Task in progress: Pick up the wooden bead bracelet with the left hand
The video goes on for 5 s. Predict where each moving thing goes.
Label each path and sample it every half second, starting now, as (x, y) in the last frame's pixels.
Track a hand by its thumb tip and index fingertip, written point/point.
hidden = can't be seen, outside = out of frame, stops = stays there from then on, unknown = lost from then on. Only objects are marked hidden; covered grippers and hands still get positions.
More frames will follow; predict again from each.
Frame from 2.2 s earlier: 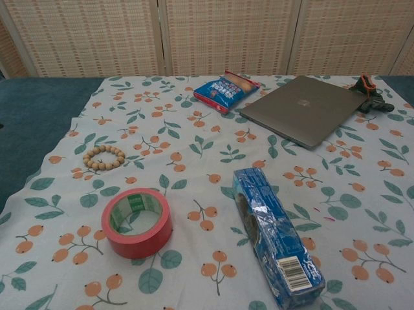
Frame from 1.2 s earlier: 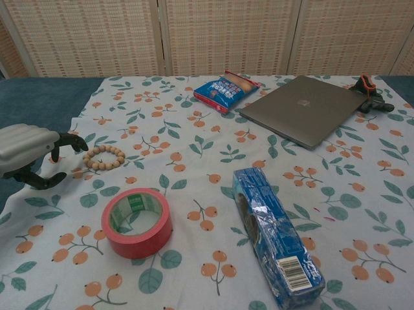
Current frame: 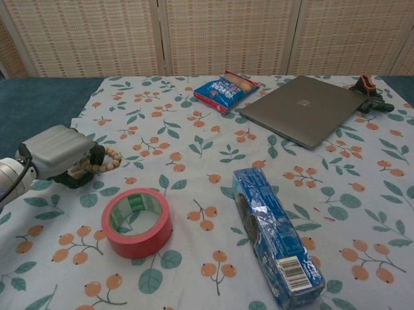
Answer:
wooden bead bracelet: (100, 160) (87, 154) (71, 148) (59, 144) (87, 107) (79, 97) (75, 89) (73, 92) (71, 98) (71, 101) (76, 103)
five-fingered robot hand: (91, 174)/(96, 163) (83, 159)/(85, 153) (71, 145)/(73, 141) (65, 136)/(64, 133) (84, 107)/(91, 101) (77, 88)/(80, 87) (71, 79)/(75, 83) (73, 78)/(76, 86) (78, 79)/(80, 90) (68, 75)/(80, 97) (71, 80)/(87, 100)

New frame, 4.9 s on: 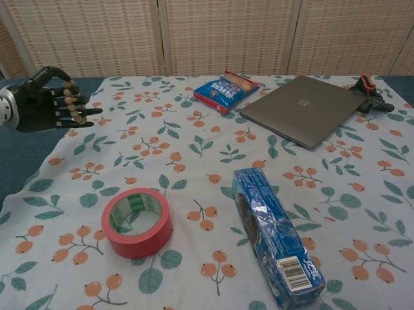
wooden bead bracelet: (74, 103) (81, 105) (89, 110) (92, 110) (92, 111) (95, 112) (97, 112) (101, 116) (99, 115) (98, 114) (96, 114)
five-fingered robot hand: (70, 80)/(85, 99) (78, 83)/(94, 101) (94, 96)/(95, 98) (97, 96)/(98, 100) (92, 92)/(98, 98) (91, 87)/(102, 100) (92, 92)/(103, 99) (105, 103)/(109, 103) (103, 103)/(118, 104) (103, 98)/(104, 101) (96, 94)/(99, 102)

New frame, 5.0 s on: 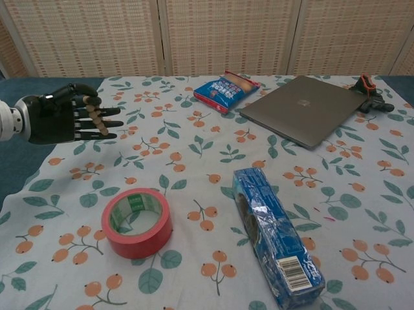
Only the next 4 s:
wooden bead bracelet: (96, 114) (100, 116) (100, 125) (94, 131) (92, 140) (98, 141) (96, 139) (95, 137) (104, 137)
five-fingered robot hand: (96, 94)/(99, 102) (100, 98)/(104, 104) (104, 109)/(106, 116) (99, 123)/(100, 128) (97, 154)/(96, 147) (106, 156)/(103, 147) (104, 153)/(100, 143) (107, 137)/(105, 138) (109, 152)/(118, 137)

